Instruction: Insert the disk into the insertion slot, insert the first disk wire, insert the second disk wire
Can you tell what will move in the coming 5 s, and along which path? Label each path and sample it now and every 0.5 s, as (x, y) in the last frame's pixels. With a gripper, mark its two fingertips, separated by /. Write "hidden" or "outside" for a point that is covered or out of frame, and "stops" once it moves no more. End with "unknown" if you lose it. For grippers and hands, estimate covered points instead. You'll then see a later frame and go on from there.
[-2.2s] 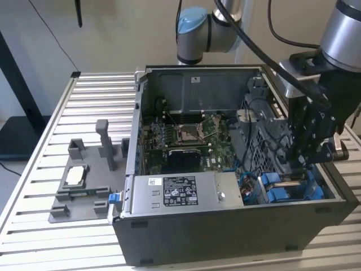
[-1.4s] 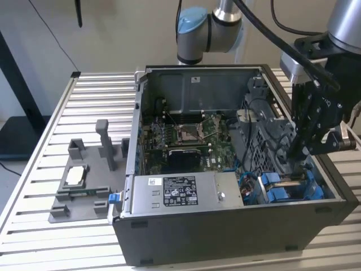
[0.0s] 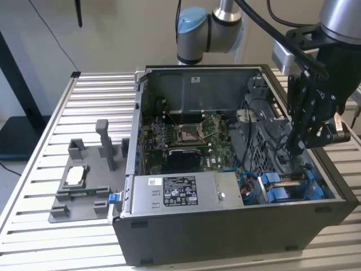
black two-finger gripper: (292, 156)/(287, 147) (291, 158)/(286, 148) (290, 159)/(285, 150) (290, 161)/(285, 152) (289, 163)/(285, 153) (289, 165)/(285, 155) (289, 167)/(285, 157) (288, 172)/(284, 162) (287, 173)/(283, 163) (287, 173)/(283, 163) (288, 176)/(284, 166)

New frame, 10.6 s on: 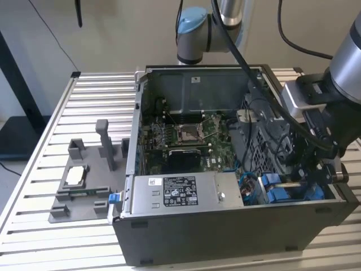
black two-finger gripper: (291, 177)/(285, 162) (296, 170)/(289, 154) (299, 165)/(292, 149) (298, 163)/(290, 147) (295, 164)/(288, 148) (293, 165)/(286, 149) (293, 166)/(287, 151) (293, 167)/(287, 153) (293, 168)/(288, 155) (293, 169)/(288, 158) (292, 170)/(287, 159)

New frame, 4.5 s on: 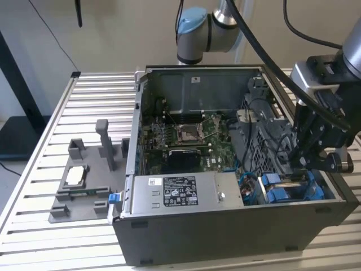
black two-finger gripper: (293, 169)/(288, 158) (292, 170)/(287, 159) (292, 171)/(287, 160) (290, 173)/(286, 162) (289, 176)/(284, 165) (289, 177)/(285, 165) (289, 177)/(285, 166) (288, 178)/(284, 167) (288, 178)/(284, 167) (289, 177)/(284, 166) (291, 174)/(286, 162)

